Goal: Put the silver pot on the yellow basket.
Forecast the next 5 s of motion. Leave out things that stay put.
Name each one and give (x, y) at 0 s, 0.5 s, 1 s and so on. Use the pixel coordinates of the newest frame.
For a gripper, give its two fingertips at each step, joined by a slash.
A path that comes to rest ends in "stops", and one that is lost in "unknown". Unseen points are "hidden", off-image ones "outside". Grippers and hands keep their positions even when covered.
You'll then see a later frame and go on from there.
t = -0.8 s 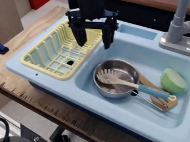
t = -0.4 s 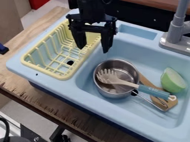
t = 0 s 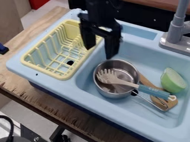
silver pot: (118, 79) (118, 79) (118, 79) (118, 79) (118, 79) (118, 79) (116, 80) (114, 81) (113, 81) (111, 74) (110, 63)
pasta spoon with teal handle: (135, 85) (135, 85) (135, 85) (135, 85) (136, 85) (136, 84) (135, 83) (133, 80) (133, 78) (132, 68) (133, 55)
black gripper: (89, 49)/(109, 59) (108, 64)/(121, 79) (112, 75)/(123, 92) (113, 82)/(124, 99) (113, 86)/(123, 102) (112, 89)/(122, 104) (114, 96)/(120, 105) (116, 99)/(118, 104) (115, 97)/(117, 101) (114, 89)/(116, 93) (112, 79)/(114, 83)

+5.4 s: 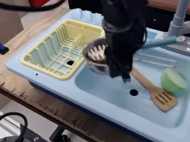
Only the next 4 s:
silver pot: (109, 56) (93, 41) (72, 37) (60, 38) (59, 42) (61, 46) (62, 49) (63, 53) (64, 58)
pasta spoon with teal handle: (134, 47) (115, 30) (93, 26) (78, 28) (76, 33) (76, 37) (76, 42) (76, 45) (78, 48)
black gripper: (111, 73)/(113, 77) (94, 55)/(96, 59) (74, 49)/(76, 53) (62, 50)/(64, 54) (60, 52)/(63, 58) (59, 54)/(64, 62) (58, 56)/(65, 67) (58, 56)/(65, 69) (56, 54)/(66, 69)

